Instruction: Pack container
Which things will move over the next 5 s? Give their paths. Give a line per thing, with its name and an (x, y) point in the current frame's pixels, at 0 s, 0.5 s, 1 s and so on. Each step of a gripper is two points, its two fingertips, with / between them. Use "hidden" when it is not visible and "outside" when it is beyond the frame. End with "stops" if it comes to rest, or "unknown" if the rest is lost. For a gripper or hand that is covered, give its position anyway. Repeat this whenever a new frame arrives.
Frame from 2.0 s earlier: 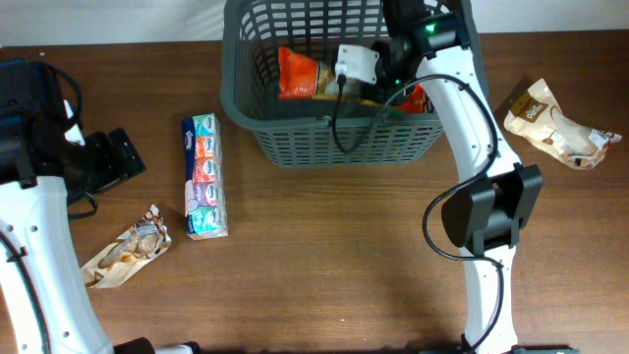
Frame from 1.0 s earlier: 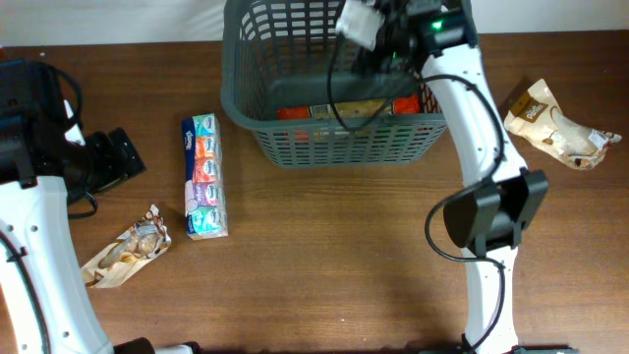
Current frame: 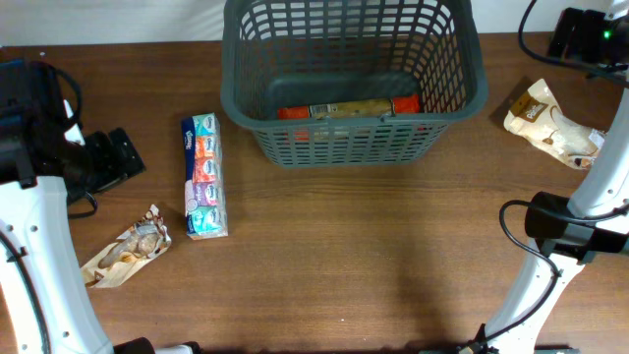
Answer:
robot's right gripper: (549, 42)/(609, 56) (577, 50)/(593, 102) (577, 67)/(571, 116) (599, 82)/(574, 123) (586, 108)/(563, 143) (577, 131)/(556, 162) (580, 126)/(559, 157) (580, 122)/(559, 154) (564, 135)/(546, 164) (558, 144)/(548, 158) (549, 147)/(548, 150)

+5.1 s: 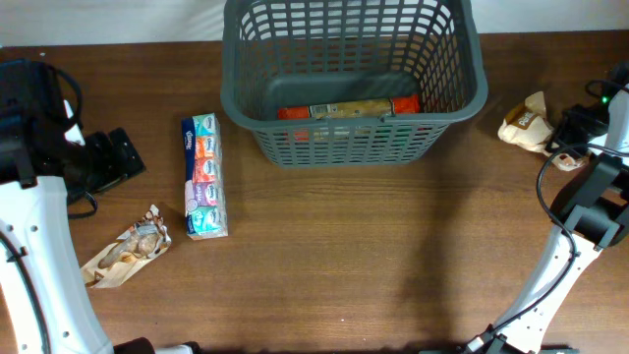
beige snack bag: (546, 132) (543, 128) (546, 116) (546, 116) (546, 116) (546, 116) (545, 117) (544, 118) (541, 122) stops
robot's right gripper: (545, 148)/(545, 149) (543, 137)/(543, 137) (604, 57)/(604, 57) (601, 33)/(610, 81) (545, 69)/(567, 109) (539, 91)/(561, 128) (531, 102)/(551, 138) (528, 108)/(548, 143) (526, 119)/(548, 153) (535, 132)/(542, 142) (539, 141)/(539, 141)

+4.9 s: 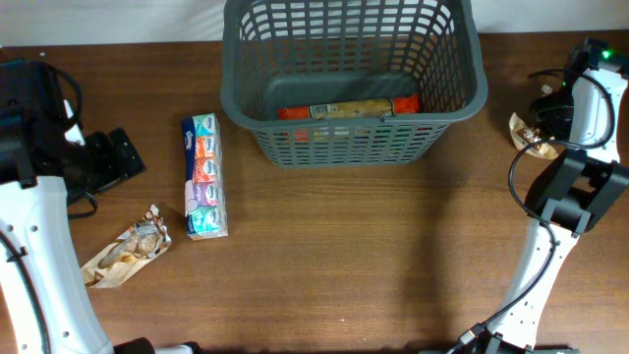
beige snack bag: (542, 126) (544, 125) (603, 14) (426, 10) (371, 24) (360, 35) (354, 75) (351, 91) stops
robot's right gripper: (538, 141)/(539, 141) (544, 135)/(544, 135) outside outside (386, 19)/(386, 19) (374, 40)/(374, 40) (371, 72)/(372, 69) (359, 84)/(380, 44) (399, 18)/outside (581, 19)/outside outside

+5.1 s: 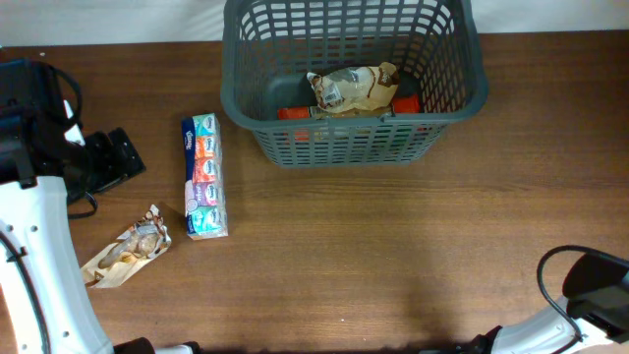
robot's left gripper: (74, 197)/(133, 165) (74, 197)/(133, 165) (76, 180)/(133, 147) (91, 160)/(148, 137) (135, 142)/(183, 136) (190, 169)/(233, 164) (179, 175)/(224, 167) (190, 181)/(232, 173) (191, 187)/(233, 179) (188, 191)/(230, 184) (191, 189)/(226, 184)

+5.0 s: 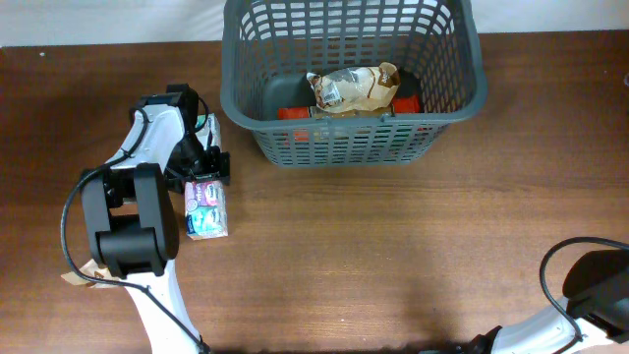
multicolour tissue pack: (204, 176) (191, 154) (178, 133) (150, 23) (247, 25) (326, 43) (325, 57) (325, 67) (321, 87) stops
robot's left gripper: (191, 189)/(226, 184) (205, 185)/(210, 185) (175, 139)/(181, 138) outside outside (329, 25)/(335, 32) (321, 63)/(325, 68) (321, 80)/(327, 86) (311, 79)/(336, 100) outside/(331, 30) (174, 17)/(243, 38)

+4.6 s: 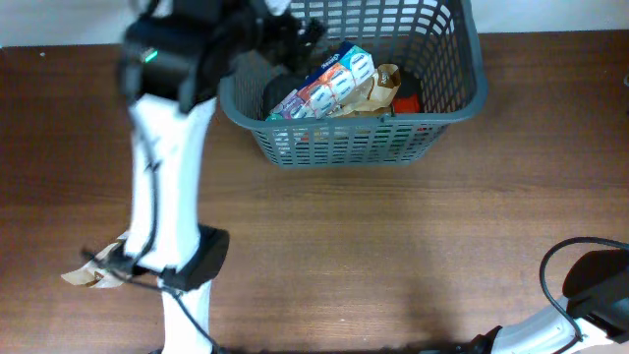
robot's left gripper: outside/(317, 28) (147, 27)/(218, 37) (96, 67)/(147, 21) (76, 134)/(112, 82) (87, 267)/(87, 204) (92, 258)/(79, 202) (100, 249)/(84, 195) (134, 249)/(115, 208) (135, 268)/(118, 229) (132, 273)/(119, 232) (134, 268)/(120, 228)

